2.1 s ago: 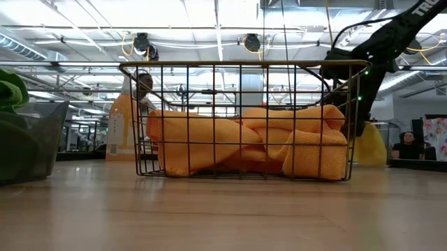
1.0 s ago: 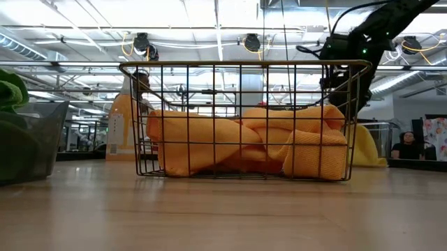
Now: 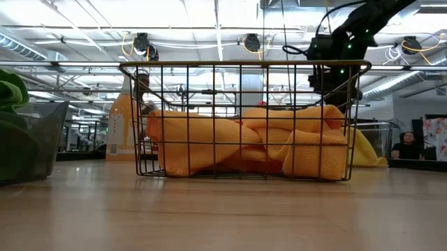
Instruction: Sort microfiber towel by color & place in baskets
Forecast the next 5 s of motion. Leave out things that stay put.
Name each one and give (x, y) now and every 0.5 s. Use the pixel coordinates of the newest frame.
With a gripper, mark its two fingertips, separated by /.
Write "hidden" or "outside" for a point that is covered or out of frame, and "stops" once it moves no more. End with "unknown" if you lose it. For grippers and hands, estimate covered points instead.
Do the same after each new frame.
robot's left gripper: outside outside outside (192, 25)/(180, 20) (192, 24)/(182, 18) (192, 25)/(181, 19) (192, 25)/(182, 18) outside outside outside outside
robot's right gripper: (328, 123)/(332, 123) (264, 83)/(268, 85) (229, 98)/(236, 100) (220, 129)/(228, 129) (229, 145)/(233, 145) (235, 147)/(235, 147) (235, 86)/(235, 86) outside outside outside outside

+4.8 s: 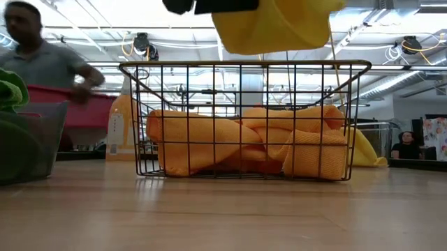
yellow microfiber towel: (275, 13) (271, 13) (249, 12) (227, 11) (206, 13) (186, 18) (190, 16) (210, 11) (147, 5) (145, 15) (140, 3)

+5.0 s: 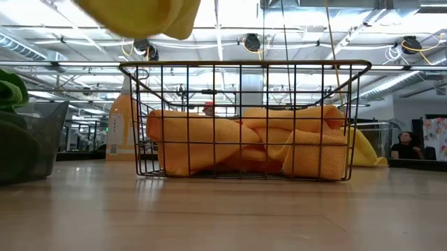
yellow microfiber towel: (140, 3) (152, 20) (155, 14) (136, 12) (204, 14) (267, 3) (289, 2) (274, 3) (245, 7) (233, 12) (232, 13)

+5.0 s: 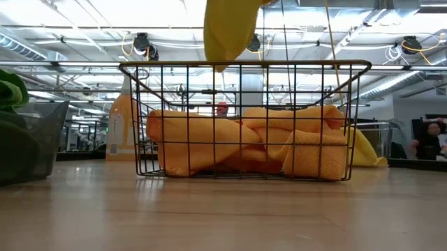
yellow microfiber towel: (232, 13) (249, 7) (309, 10) (329, 47) (334, 98) (344, 115) (353, 115) (360, 126) (358, 140) stops
robot's right gripper: outside outside outside (333, 32)/(334, 32) (333, 96)/(333, 95) (342, 121)/(343, 121) (358, 97)/(359, 96) (358, 123)/(358, 122) (353, 140)/(353, 139) (348, 134)/(351, 127) (346, 120)/(352, 111)

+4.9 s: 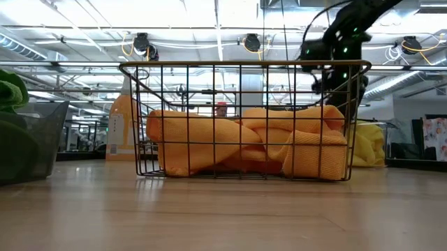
robot's left gripper: outside outside outside outside outside outside (168, 32)/(167, 31) (138, 34)/(137, 33) (114, 38)/(112, 37) (109, 29)/(107, 28) (106, 28)/(105, 28)
robot's right gripper: (347, 127)/(352, 117) (335, 113)/(340, 111) (344, 137)/(344, 137) (350, 115)/(355, 114) (320, 30)/(318, 38) (330, 57)/(330, 58) (347, 80)/(347, 80) (353, 88)/(353, 88) (357, 77)/(357, 77) (365, 70)/(365, 70) (374, 46)/(374, 46)

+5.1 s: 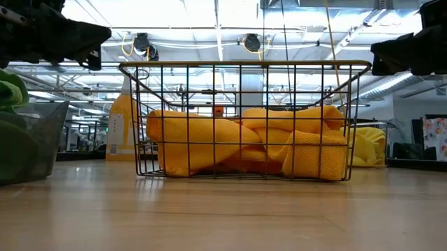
robot's left gripper: (106, 30)/(104, 29) (106, 32)/(104, 31) (111, 40)/(111, 40) (116, 54)/(115, 54) (101, 44)/(101, 44) (96, 49)/(96, 49) (102, 52)/(102, 52) stops
robot's right gripper: (373, 48)/(373, 49) (363, 59)/(362, 59) (359, 61)/(359, 61) stops

